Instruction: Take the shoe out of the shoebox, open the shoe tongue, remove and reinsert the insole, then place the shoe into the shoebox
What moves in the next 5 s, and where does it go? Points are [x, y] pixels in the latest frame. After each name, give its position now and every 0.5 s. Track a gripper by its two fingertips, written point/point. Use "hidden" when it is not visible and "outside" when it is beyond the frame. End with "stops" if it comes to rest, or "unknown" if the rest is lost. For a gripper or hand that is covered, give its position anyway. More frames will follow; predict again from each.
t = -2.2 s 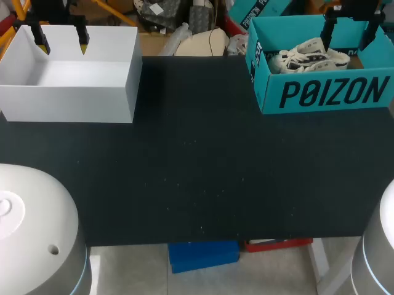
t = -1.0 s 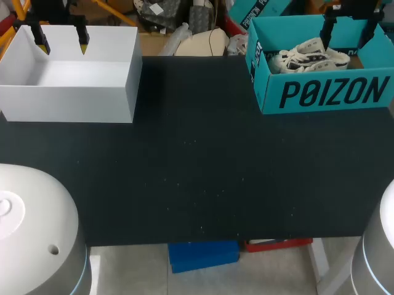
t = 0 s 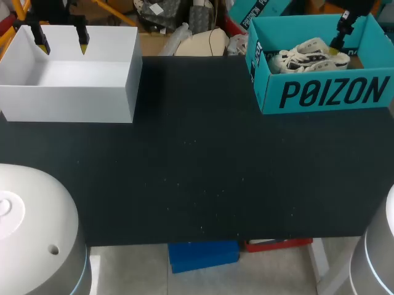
black and white canvas sneaker: [314, 77] [314, 77] [314, 77] [314, 77] [314, 77] [316, 75] [320, 62] [310, 43] [257, 54] [227, 90] [221, 91]
blue-backed insole: hidden hidden hidden hidden hidden hidden hidden [312, 47] [260, 58] [229, 95] [224, 96]
robot's right gripper: [331, 53]/[342, 33] [326, 55]/[324, 44] [325, 63]/[321, 55] [324, 70]/[321, 63] [321, 82]/[318, 75] [318, 80]/[318, 79] [324, 55]/[324, 54] [313, 29]/[313, 29] [255, 43]/[255, 43] [231, 80]/[231, 79] [229, 77]/[229, 77]

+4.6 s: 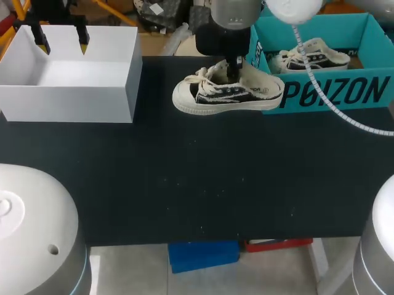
black and white canvas sneaker: [227, 91] [220, 92] [195, 127] [187, 147] stops
blue-backed insole: [230, 96] [222, 96] [198, 132] [189, 151] stops
robot's right gripper: [231, 79]/[231, 79] [222, 81]/[223, 81] [199, 117]/[199, 116] [192, 136]/[192, 135] [188, 141]/[189, 136] [183, 124]/[179, 101] [203, 121]/[195, 96] [209, 123]/[201, 98] [207, 123]/[201, 99] [221, 144]/[222, 119] [225, 153]/[226, 128]

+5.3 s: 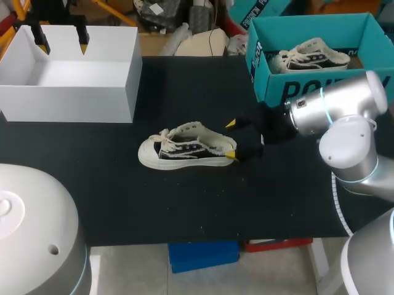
robot's left gripper: [50, 52]/[82, 52] [50, 52]/[82, 52] [50, 52]/[82, 52] [52, 50]/[84, 49] [100, 72]/[133, 68] [118, 97]/[152, 97] [126, 99]/[160, 98] [163, 123]/[196, 126] [179, 135]/[209, 141] [186, 136]/[213, 146] [179, 135]/[204, 147]
robot's right gripper: [225, 156]/[226, 132] [220, 162]/[220, 139] [214, 164]/[214, 143] stops

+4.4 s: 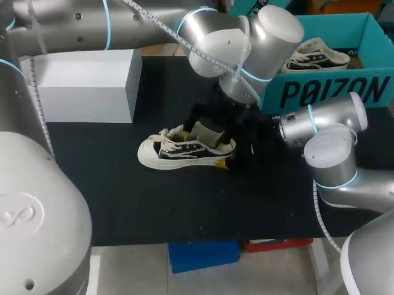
robot's left gripper: [186, 137]/[214, 146] [179, 135]/[205, 147] [185, 138]/[194, 143] [192, 133]/[192, 134] [174, 123]/[175, 123] [145, 120]/[163, 126] [123, 123]/[153, 132] [117, 131]/[146, 140] [126, 131]/[155, 140] [148, 116]/[169, 123] [170, 126]/[170, 126]

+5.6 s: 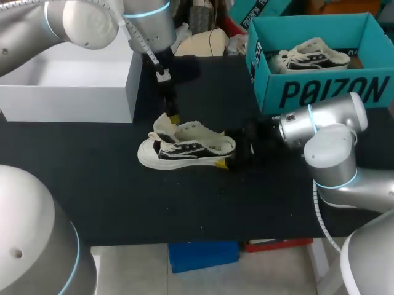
robot's left gripper: [176, 123]/[176, 123] [189, 125]/[189, 125] [195, 138]/[195, 138] [194, 150]/[194, 150] [195, 158]/[195, 158] [197, 159]/[197, 159] [198, 157]/[198, 161] [196, 155]/[196, 161] [191, 152]/[191, 160] [188, 143]/[189, 154] [189, 152]/[190, 153]

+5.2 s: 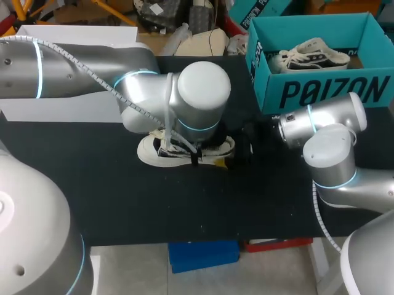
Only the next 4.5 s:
blue-backed insole: [188, 151] [188, 150] [189, 145] [191, 147] [193, 148] [195, 149] [196, 149] [197, 149] [198, 147] [215, 128]
robot's left gripper: [190, 152]/[190, 153] [188, 153]/[188, 154] [188, 146]/[188, 147] [195, 149]/[195, 151] [197, 146]/[196, 154] [206, 146]/[204, 156] [215, 147]/[214, 157] [220, 150]/[219, 152] [218, 148]/[218, 151] [236, 116]/[237, 119]

